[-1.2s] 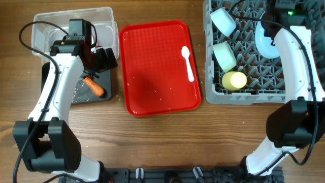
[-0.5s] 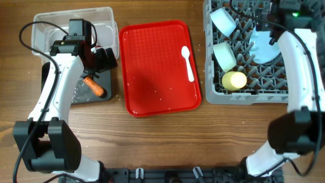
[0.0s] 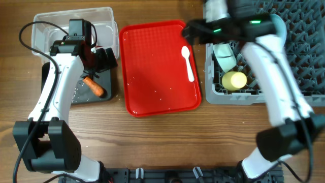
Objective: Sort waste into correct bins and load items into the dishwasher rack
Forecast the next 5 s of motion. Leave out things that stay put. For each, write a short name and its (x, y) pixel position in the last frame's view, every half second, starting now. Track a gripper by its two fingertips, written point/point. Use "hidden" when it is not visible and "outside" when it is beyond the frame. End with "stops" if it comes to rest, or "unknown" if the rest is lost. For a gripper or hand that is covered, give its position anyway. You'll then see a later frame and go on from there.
white plastic spoon: (188, 63) (188, 63) (188, 63) (177, 67) (196, 62) (240, 50) (252, 48) (242, 52) (239, 53) stops
robot's right gripper: (182, 34)/(204, 33) (175, 64)/(194, 62) (175, 65)/(192, 66) (174, 66)/(176, 66) (173, 68)/(173, 68) (256, 33)/(256, 33) (245, 51)/(253, 51) (243, 40)/(260, 41) (244, 45)/(275, 45) (258, 50)/(291, 58) (240, 77)/(268, 78)

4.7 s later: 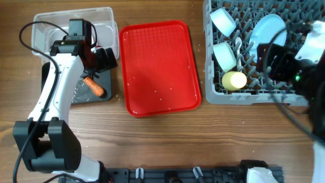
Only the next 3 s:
robot's left gripper: (91, 72)/(114, 63) (90, 72)/(114, 63) (91, 72)/(114, 63) (91, 73)/(114, 64) (89, 41)/(116, 40) (85, 91)/(112, 91) (88, 97)/(114, 97)
robot's right gripper: (258, 47)/(292, 53) (230, 90)/(256, 89) (230, 94)/(255, 92) stops

